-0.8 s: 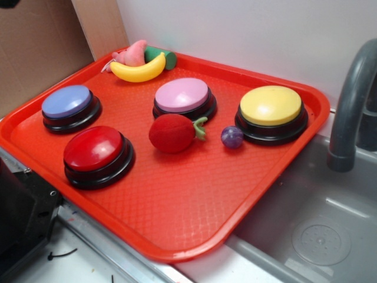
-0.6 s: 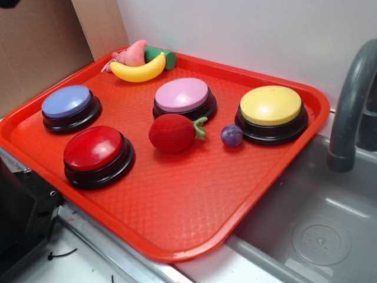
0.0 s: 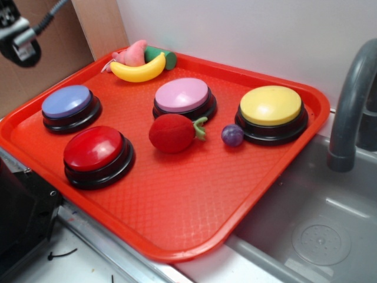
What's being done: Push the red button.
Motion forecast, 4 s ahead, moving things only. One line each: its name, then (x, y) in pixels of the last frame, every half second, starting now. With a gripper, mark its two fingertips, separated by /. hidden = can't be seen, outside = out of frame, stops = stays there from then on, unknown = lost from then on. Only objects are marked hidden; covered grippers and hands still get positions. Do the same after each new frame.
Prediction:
black robot gripper: (26, 63)/(0, 41) (63, 117)/(35, 94) (105, 147)/(75, 119) (109, 156)/(79, 126) (102, 146)/(72, 116) (85, 112)/(53, 85) (80, 98)/(47, 71) (76, 88)/(41, 61) (80, 80)/(44, 55)

